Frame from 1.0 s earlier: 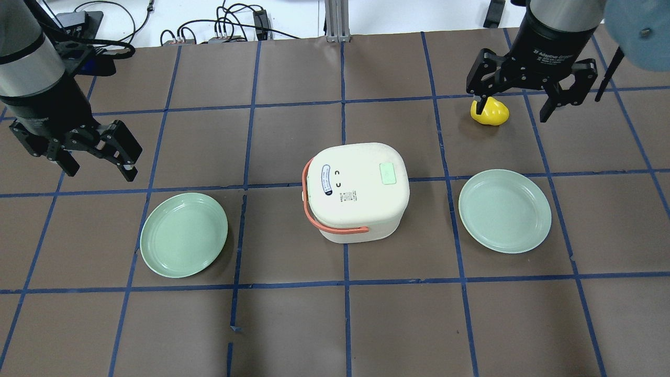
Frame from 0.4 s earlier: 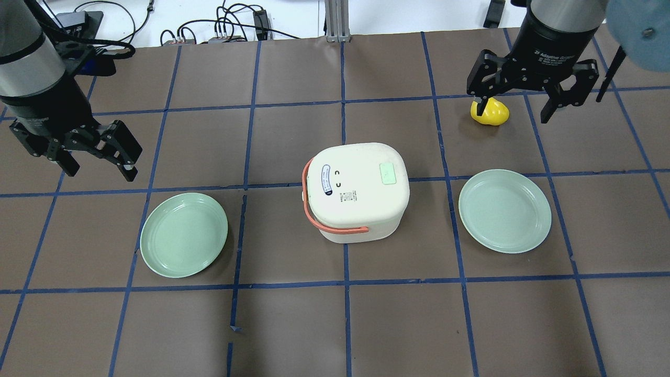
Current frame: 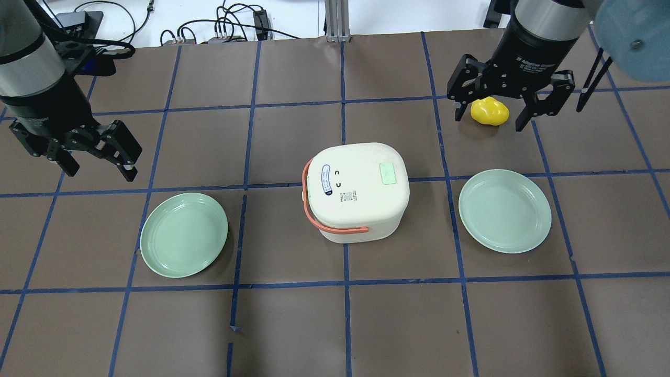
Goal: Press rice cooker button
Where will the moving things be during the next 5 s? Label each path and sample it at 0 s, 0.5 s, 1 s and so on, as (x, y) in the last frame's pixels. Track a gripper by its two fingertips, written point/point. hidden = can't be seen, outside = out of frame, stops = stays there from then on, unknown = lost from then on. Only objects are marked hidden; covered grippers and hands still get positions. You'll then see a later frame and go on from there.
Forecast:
robot's right gripper: (460, 117)/(516, 126) (400, 136)/(449, 144) (390, 158)/(408, 161) (384, 160)/(387, 161) (385, 168)/(388, 169) (386, 170)/(389, 171) (386, 170)/(389, 171) (387, 172)/(390, 173) (386, 149)/(397, 150) (408, 108)/(454, 113) (433, 100)/(486, 101)

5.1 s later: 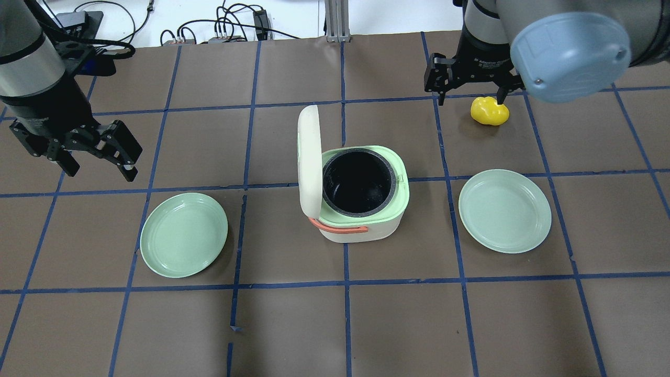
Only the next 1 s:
robot's right gripper: (443, 99)/(497, 99) (480, 100)/(538, 100) (477, 112)/(535, 114)

